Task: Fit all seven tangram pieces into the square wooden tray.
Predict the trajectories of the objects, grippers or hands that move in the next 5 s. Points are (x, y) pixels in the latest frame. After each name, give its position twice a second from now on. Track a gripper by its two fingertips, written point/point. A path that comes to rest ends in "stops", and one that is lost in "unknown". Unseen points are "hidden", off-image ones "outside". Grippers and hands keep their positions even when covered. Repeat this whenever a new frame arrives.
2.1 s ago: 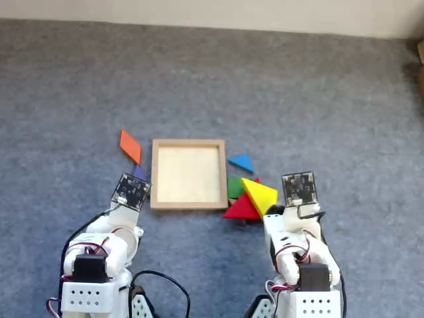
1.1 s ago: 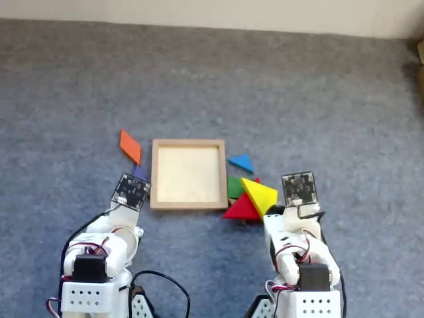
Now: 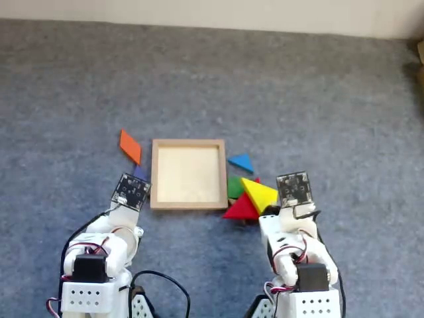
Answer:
right gripper: (289, 202)/(283, 203) (297, 203)/(285, 201) (304, 204)/(287, 199) (306, 208)/(282, 202) (293, 207)/(268, 213) (282, 202)/(258, 209) (278, 191)/(253, 201) (276, 184)/(251, 194) (276, 187)/(252, 196) (277, 185)/(255, 193) (283, 186)/(260, 192)

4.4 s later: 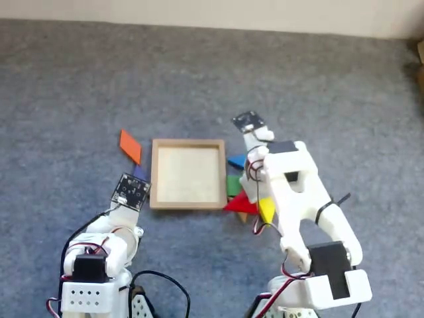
large yellow triangle: (266, 194) (270, 195) (274, 197) (277, 197) (279, 196) (282, 194) (281, 194) (281, 195) (278, 194) (276, 183) (231, 179)
large red triangle: (248, 199) (249, 200) (249, 201) (249, 202) (250, 202) (252, 203) (251, 204) (250, 205) (249, 206) (250, 209) (250, 209)
right gripper: (276, 185)/(254, 193) (282, 185)/(259, 193) (287, 186)/(264, 192) (288, 189)/(266, 196) (289, 192)/(268, 199) (291, 190)/(272, 197) (289, 190)/(271, 196) (288, 189)/(270, 195) (286, 187)/(268, 194) (285, 176)/(268, 182) (240, 171)/(223, 178)

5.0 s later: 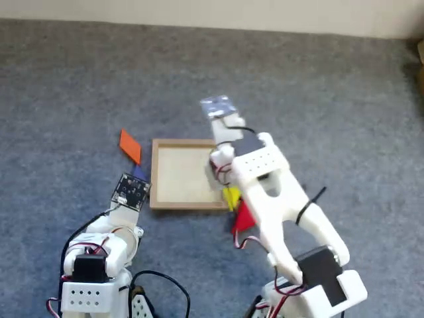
large yellow triangle: (231, 179) (211, 174) (191, 169) (176, 166) (175, 169) (172, 173) (168, 174) stops
right gripper: (240, 171)/(223, 178) (221, 166)/(204, 172) (202, 161)/(184, 166) (186, 158)/(169, 162) (186, 161)/(170, 167) (185, 164)/(169, 171) (196, 168)/(181, 175) (230, 177)/(214, 184) (255, 188)/(237, 192) (260, 198)/(239, 197) (258, 199)/(237, 196)

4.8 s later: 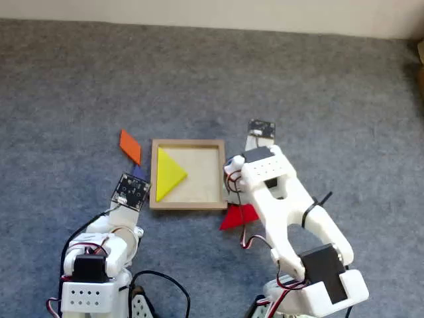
large red triangle: (241, 209) (249, 207) (258, 208) (263, 213) (262, 215) (261, 215) (261, 219) (260, 225) (260, 228) stops
right gripper: (255, 200)/(234, 197) (263, 198)/(241, 195) (271, 200)/(248, 197) (274, 207)/(248, 205) (267, 212)/(243, 209) (267, 213)/(245, 211) (270, 208)/(249, 206) (275, 198)/(253, 197) (273, 196)/(252, 194) (268, 216)/(245, 213) (266, 226)/(242, 223)

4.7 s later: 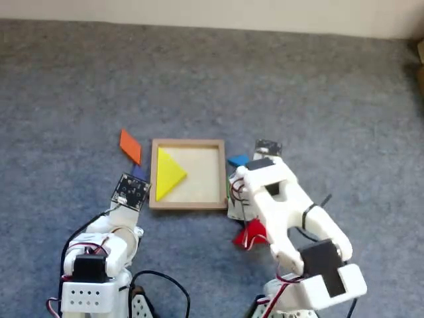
large red triangle: (260, 229) (260, 231) (260, 232) (264, 234) (271, 236) (273, 237) (272, 237) (272, 202) (272, 201) hidden hidden
right gripper: (265, 226)/(241, 223) (267, 225)/(243, 223) (270, 225)/(245, 223) (276, 221)/(251, 220) (289, 200)/(266, 206) (292, 209)/(272, 215) (290, 227)/(273, 233) (288, 191)/(268, 197) (287, 187)/(268, 191) (287, 183)/(267, 186) (287, 179)/(267, 181)

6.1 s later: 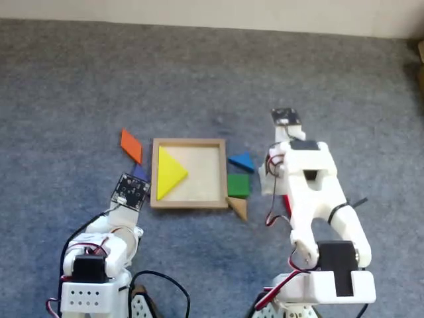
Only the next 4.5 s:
large red triangle: (289, 187) (297, 199) (300, 207) (301, 207) (301, 207) (295, 207) (256, 179) hidden hidden (189, 148)
right gripper: (293, 182)/(273, 184) (303, 191)/(283, 193) (306, 201)/(286, 202) (306, 201)/(288, 202) (308, 200)/(291, 202) (303, 197)/(286, 202) (260, 171)/(248, 184) (216, 149)/(211, 165) (196, 143)/(191, 160) (192, 144)/(189, 161)

